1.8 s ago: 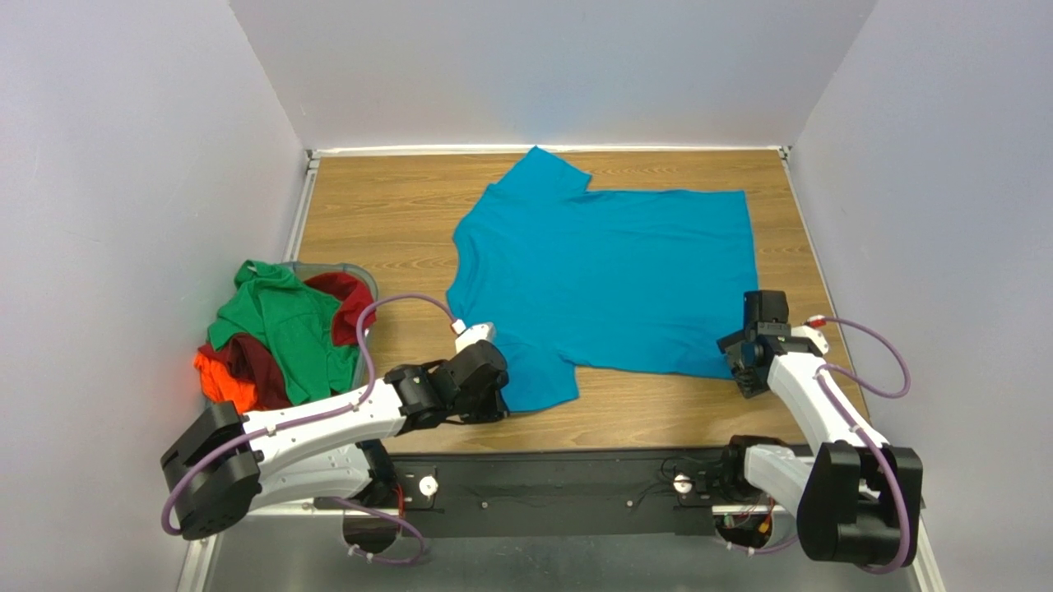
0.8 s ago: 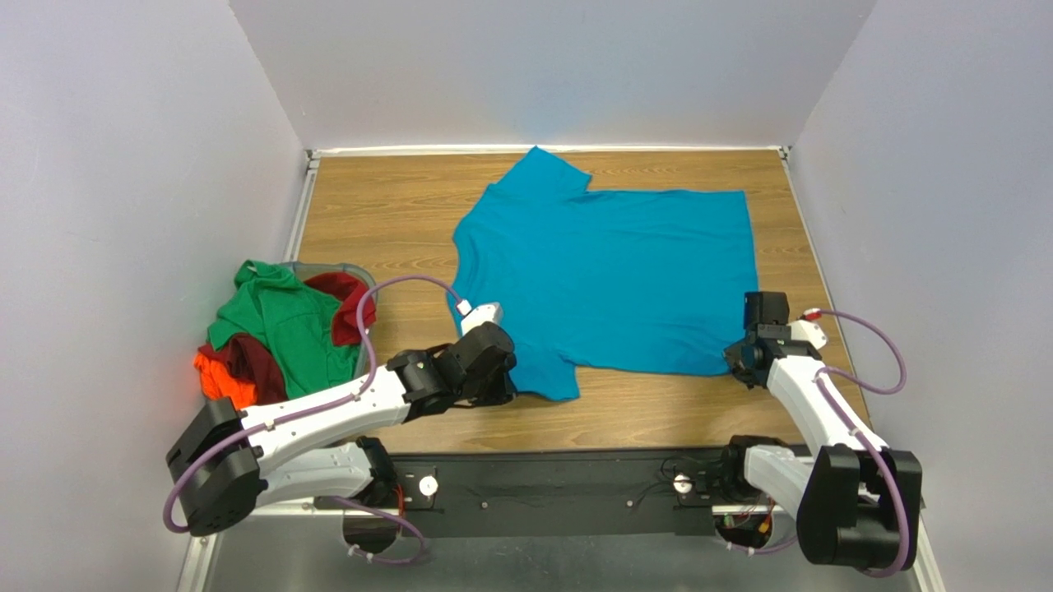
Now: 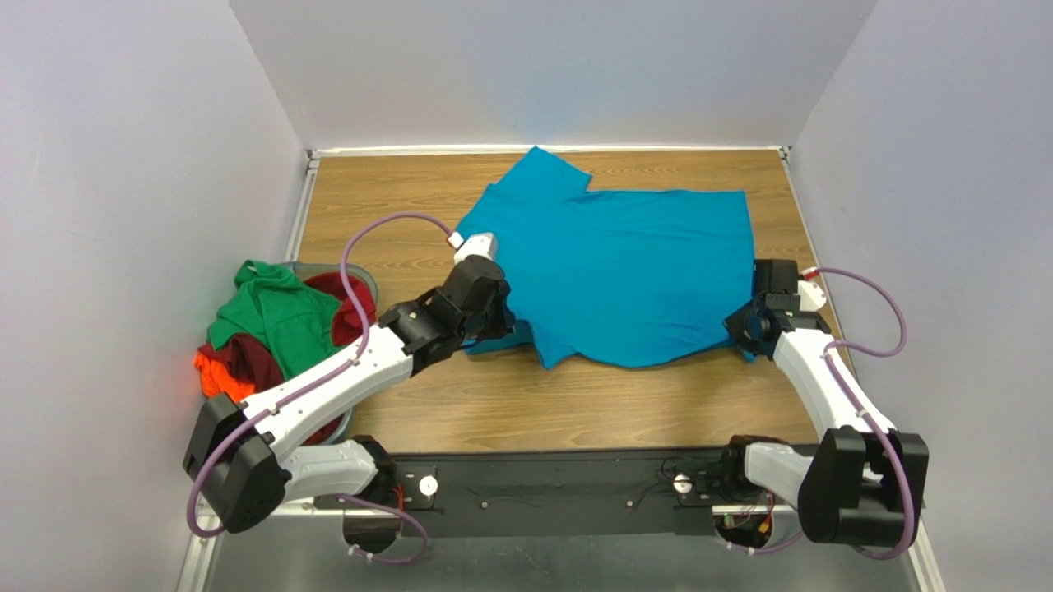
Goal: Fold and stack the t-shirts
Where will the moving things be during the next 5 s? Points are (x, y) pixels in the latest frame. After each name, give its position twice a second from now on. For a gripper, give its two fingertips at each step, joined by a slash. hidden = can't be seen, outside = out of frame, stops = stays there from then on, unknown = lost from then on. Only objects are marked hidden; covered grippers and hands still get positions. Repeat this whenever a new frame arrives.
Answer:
teal t-shirt: (602, 270) (603, 259) (604, 251) (604, 246) (604, 245) (604, 245) (605, 243) (605, 240) (602, 239) (599, 240) (595, 245)
left gripper: (513, 329)/(507, 334) (512, 298)/(506, 303) (513, 264)/(506, 269) (515, 232)/(508, 236) (520, 199)/(485, 200) (520, 203)/(460, 203) (512, 226)/(454, 229) (504, 228)/(446, 233) (498, 225)/(441, 232) (495, 228)/(438, 235) (488, 238)/(430, 248)
right gripper: (726, 327)/(735, 340) (728, 307)/(738, 319) (728, 290)/(738, 302) (724, 274)/(741, 290) (716, 262)/(758, 288) (709, 276)/(767, 303) (711, 291)/(769, 311) (720, 285)/(773, 303) (733, 264)/(782, 280) (705, 264)/(759, 280) (667, 288)/(727, 305)

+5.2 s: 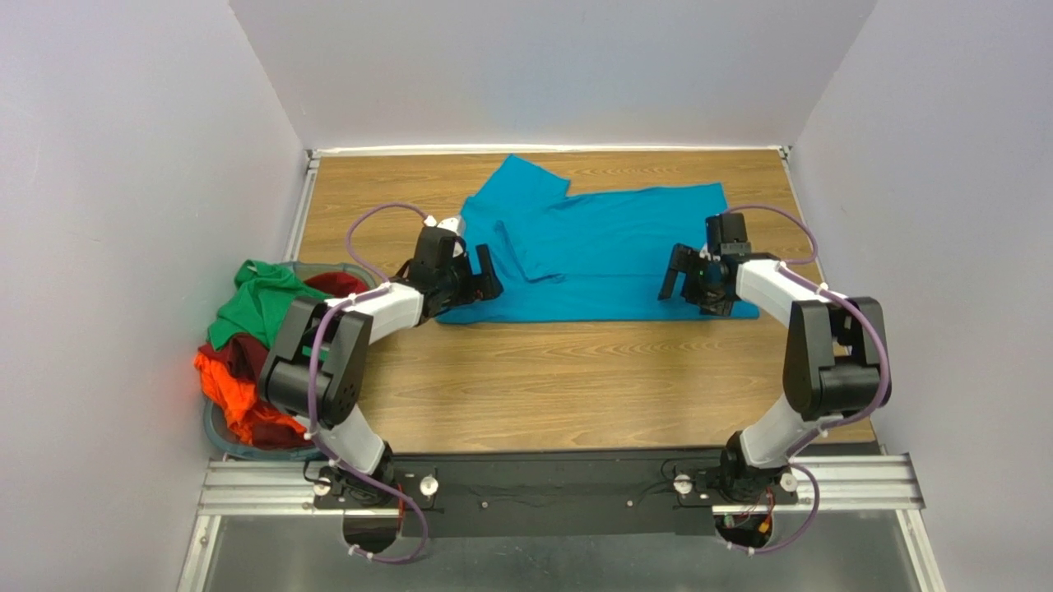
teal t-shirt: (592, 250) (579, 288) stops
left gripper: (482, 245)/(424, 257) (456, 275)/(404, 297) (466, 253)/(415, 276) (507, 263)/(464, 276) (507, 289)/(490, 293) (515, 279)/(504, 282) (529, 250)/(514, 253) (534, 227)/(501, 233) (501, 243)/(447, 260) (466, 286)/(419, 316) (467, 299)/(421, 329)
right gripper: (663, 298)/(722, 314) (654, 331)/(715, 352) (655, 309)/(717, 332) (660, 309)/(721, 332) (661, 309)/(722, 332) (663, 309)/(724, 332) (663, 309)/(724, 332) (654, 310)/(715, 330) (601, 312)/(664, 318) (528, 308)/(587, 299) (532, 302)/(587, 288)

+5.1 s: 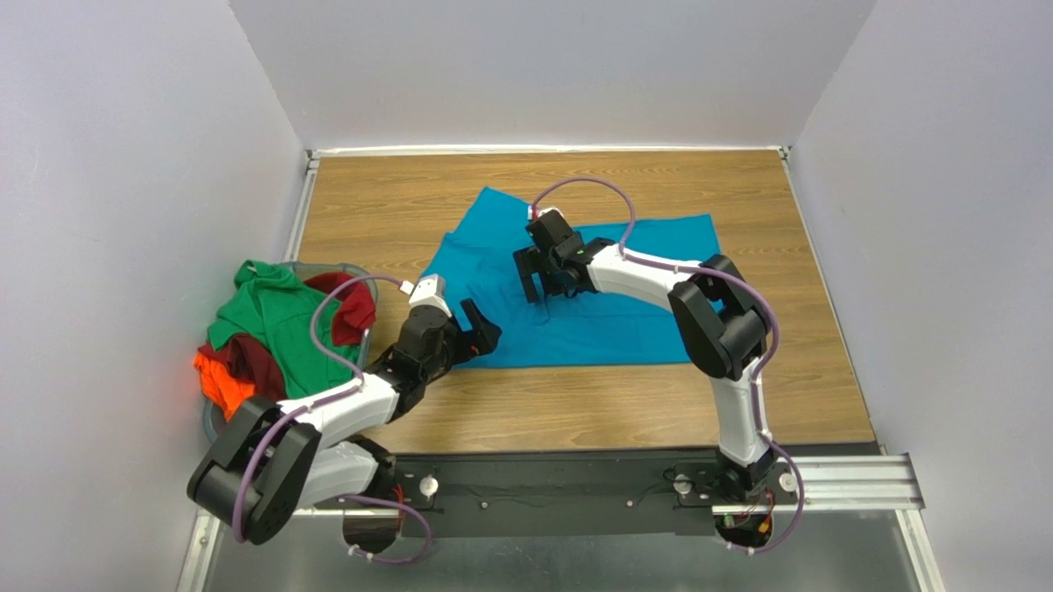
teal t-shirt: (577, 293) (582, 288) (582, 288) (582, 288) (582, 288) (581, 290) (571, 303) (566, 316) stops
left gripper: (467, 301)/(421, 331) (467, 301)/(421, 331) (468, 293)/(421, 323) (466, 288)/(420, 317) (473, 253)/(425, 281) (495, 258)/(443, 280) (479, 281)/(429, 306) (468, 267)/(419, 290) (464, 152)/(413, 170) (498, 141)/(449, 146) (493, 176)/(460, 179)
right gripper: (533, 301)/(587, 286) (536, 296)/(591, 281) (545, 303)/(597, 286) (547, 296)/(601, 281) (561, 280)/(624, 275) (582, 334)/(643, 335) (580, 353)/(640, 357) (572, 360)/(634, 365) (626, 292)/(683, 311) (635, 308)/(693, 322) (637, 312)/(694, 326)

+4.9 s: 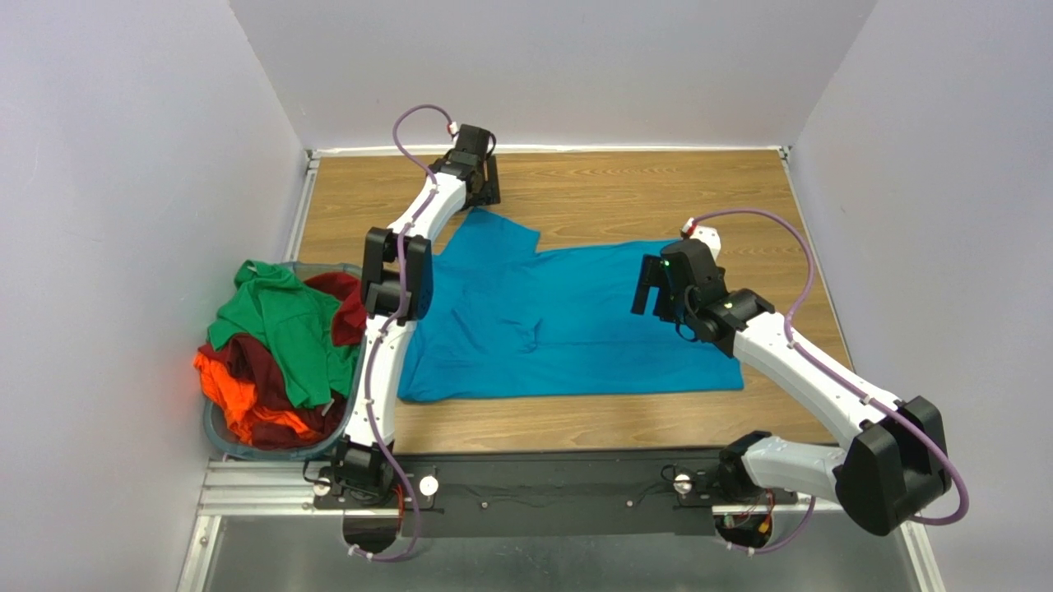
left gripper: (494, 171)/(457, 174) (488, 196)/(468, 198) (483, 209)/(473, 209) (481, 224)/(473, 224) (484, 240)/(476, 242) (482, 247)/(474, 248) (480, 252)/(472, 253) (482, 255)/(474, 256) (476, 261)/(469, 265) (464, 276)/(457, 281) (456, 292)/(449, 297)
right gripper: (637, 312)/(694, 326) (637, 312)/(694, 326) (637, 312)/(694, 326) (640, 302)/(697, 318) (655, 252)/(711, 281) (678, 222)/(727, 248) (686, 227)/(714, 240) (694, 235)/(708, 243) (701, 237)/(709, 243) (707, 241)/(715, 247) (711, 246)/(720, 252)

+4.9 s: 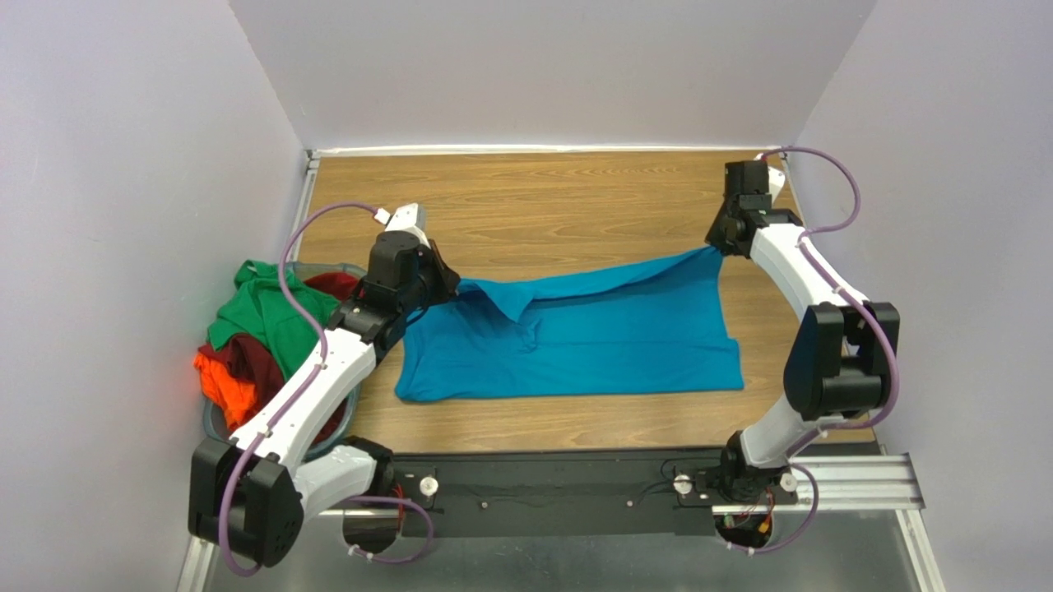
left gripper: (457, 289)/(451, 294) (450, 302)/(444, 307) (448, 311)/(441, 316) (448, 318)/(441, 322) (448, 321)/(441, 326) (448, 321)/(441, 326) (448, 321)/(441, 326) (447, 322)/(441, 327) (446, 332)/(440, 337) (448, 346)/(434, 356) (435, 294)/(391, 325)
right gripper: (711, 243)/(719, 250) (714, 256)/(723, 263) (717, 285)/(726, 293) (704, 302)/(747, 322) (606, 319)/(668, 322) (515, 388)/(560, 358) (505, 366)/(529, 355) (515, 357)/(524, 352) (525, 357)/(534, 352) (533, 363)/(549, 354) (530, 371)/(582, 349)

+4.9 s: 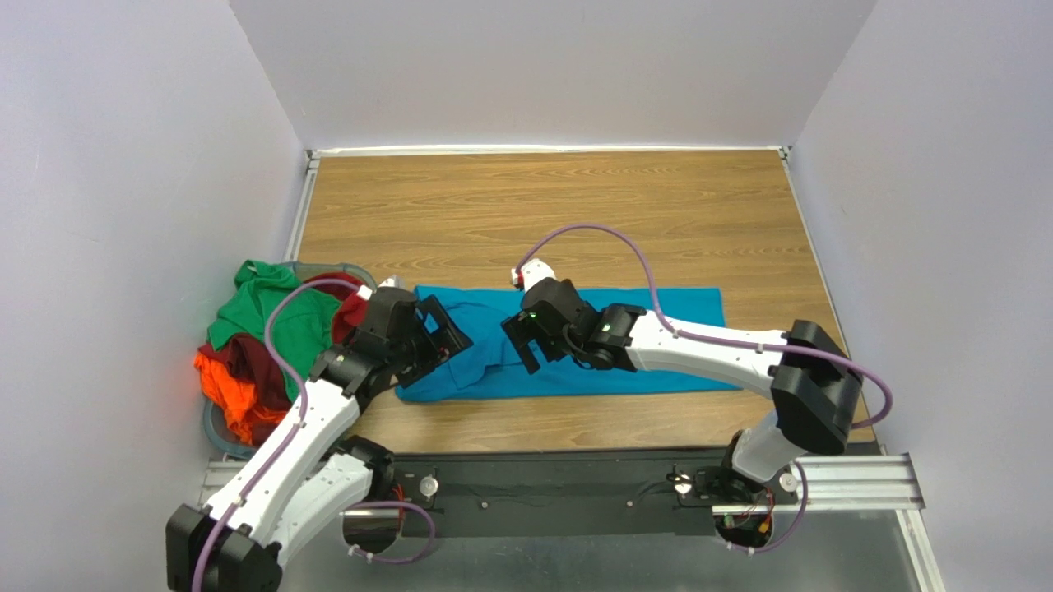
teal t-shirt: (568, 342) (568, 342) (566, 342) (566, 342) (565, 343) (563, 344) (563, 344) (567, 333) (578, 322) (574, 319) (564, 320)
left gripper: (431, 298)/(388, 329) (459, 270)/(410, 296) (465, 281)/(415, 306) (466, 283)/(416, 307) (465, 283)/(415, 306) (463, 281)/(413, 304) (466, 276)/(415, 297) (482, 254)/(429, 271) (508, 208)/(454, 221) (541, 170)/(487, 181) (560, 159)/(506, 170)
right gripper: (531, 372)/(582, 349) (523, 367)/(577, 355) (518, 364)/(554, 359) (523, 362)/(540, 360) (529, 361)/(542, 359) (528, 351)/(566, 349) (580, 317)/(636, 323) (623, 305)/(679, 318) (623, 332)/(681, 345) (595, 372)/(656, 375) (567, 398)/(629, 390)

